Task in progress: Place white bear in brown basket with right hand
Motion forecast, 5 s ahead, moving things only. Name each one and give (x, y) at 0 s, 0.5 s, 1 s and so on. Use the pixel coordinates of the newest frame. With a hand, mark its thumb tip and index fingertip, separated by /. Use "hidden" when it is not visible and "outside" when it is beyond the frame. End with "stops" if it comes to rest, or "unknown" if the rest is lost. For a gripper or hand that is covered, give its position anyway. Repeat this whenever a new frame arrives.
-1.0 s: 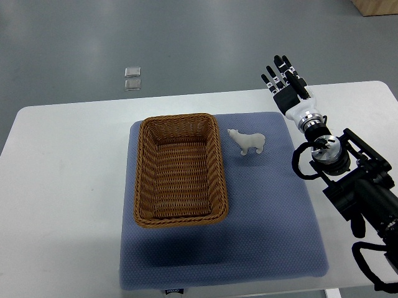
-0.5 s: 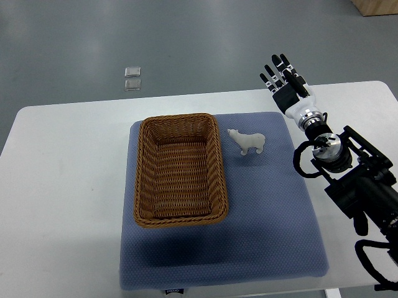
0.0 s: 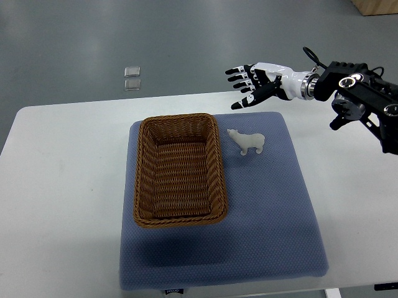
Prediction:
white toy bear: (248, 142) (248, 142) (248, 142) (248, 142) (253, 121) (262, 44) (188, 59) (160, 132) (176, 141) (185, 148) (184, 151)
right robot hand: (233, 107)/(227, 72) (248, 131)/(235, 100) (251, 149)/(241, 119) (244, 152)/(237, 130) (247, 131)/(248, 106) (257, 58)/(257, 29) (185, 74)/(183, 42) (157, 146)/(153, 119) (171, 154)/(168, 129) (181, 161)/(178, 136) (174, 152)/(163, 121)

